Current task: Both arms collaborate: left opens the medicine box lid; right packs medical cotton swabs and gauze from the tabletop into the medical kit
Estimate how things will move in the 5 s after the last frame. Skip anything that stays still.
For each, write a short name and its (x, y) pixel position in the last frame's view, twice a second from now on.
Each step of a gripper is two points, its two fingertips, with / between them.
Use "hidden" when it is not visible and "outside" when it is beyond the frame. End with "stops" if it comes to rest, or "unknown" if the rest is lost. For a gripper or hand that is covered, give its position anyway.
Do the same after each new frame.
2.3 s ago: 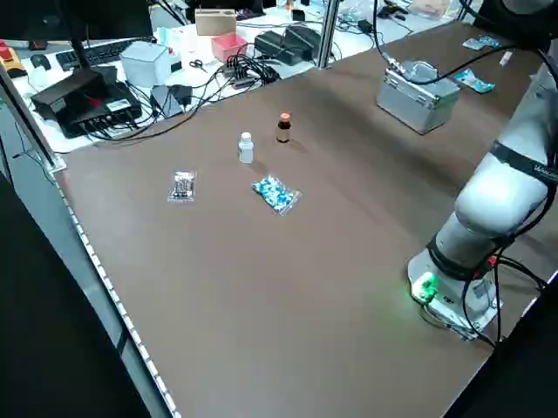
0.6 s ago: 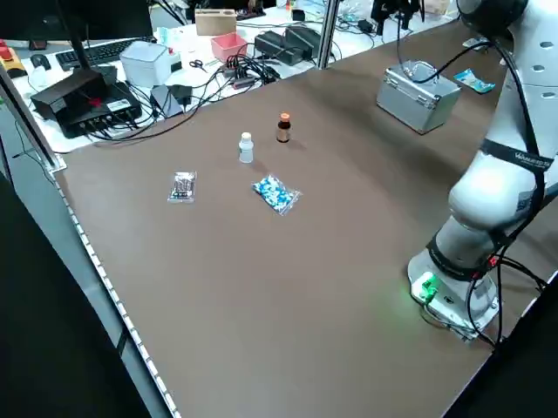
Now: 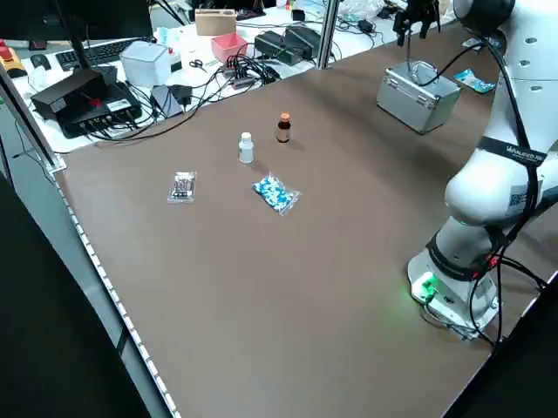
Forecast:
left gripper: (400, 45)/(423, 37) (414, 53)/(433, 43) (423, 59)/(440, 48) (425, 65)/(441, 53) (424, 69)/(440, 57) (424, 71)/(438, 61) (424, 73)/(436, 64) (424, 72)/(432, 66) stops

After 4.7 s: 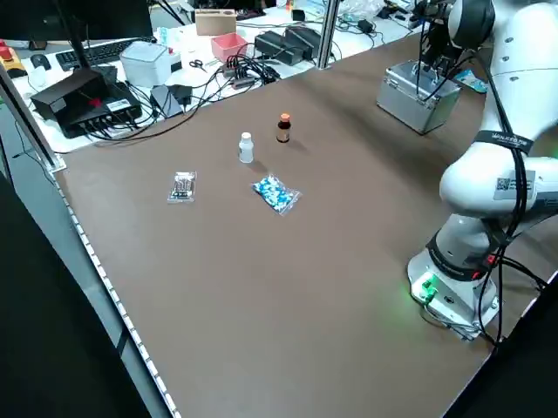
silver metal medicine box with hinged lid: (418, 98) (419, 93) (420, 89) stops
left gripper: (425, 71)/(429, 68) (423, 66)/(427, 64) (421, 62)/(426, 60) (417, 63)/(422, 60) (413, 66)/(417, 63) (398, 60)/(407, 59) (373, 46)/(390, 46) (348, 32)/(372, 33) outside outside outside
right gripper: (435, 80)/(446, 86) (435, 80)/(446, 86) (434, 80)/(446, 86) (434, 80)/(446, 86) (434, 79)/(445, 85) (433, 75)/(445, 81) (431, 66)/(445, 75) (430, 58)/(445, 68) outside outside outside

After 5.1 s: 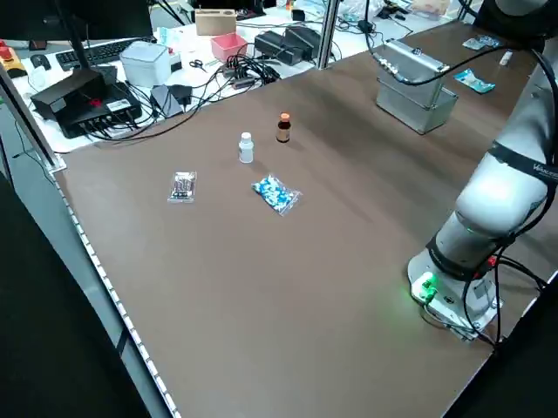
blue and white cotton swab packet: (474, 81) (474, 81) (474, 81) (474, 81) (474, 82) (471, 77) (459, 61) (453, 53) hidden hidden hidden
right gripper: outside outside outside (470, 61)/(479, 60) (471, 75)/(477, 73) (469, 79)/(472, 77) (458, 63)/(462, 61) (448, 58)/(451, 56) (437, 65)/(441, 65) (426, 73)/(431, 74) (421, 75)/(425, 76)

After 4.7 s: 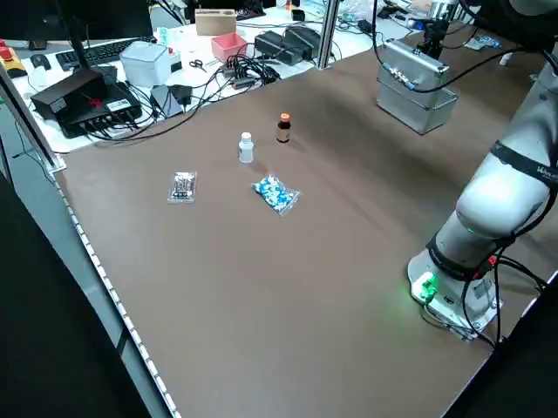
right gripper: (423, 76)/(427, 77) (420, 75)/(424, 76) (417, 73)/(422, 75) (415, 72)/(419, 74) (414, 71)/(419, 74) (414, 71)/(419, 73) (412, 66)/(422, 69) (412, 61)/(426, 66) (415, 66)/(429, 72) (417, 71)/(432, 76) outside

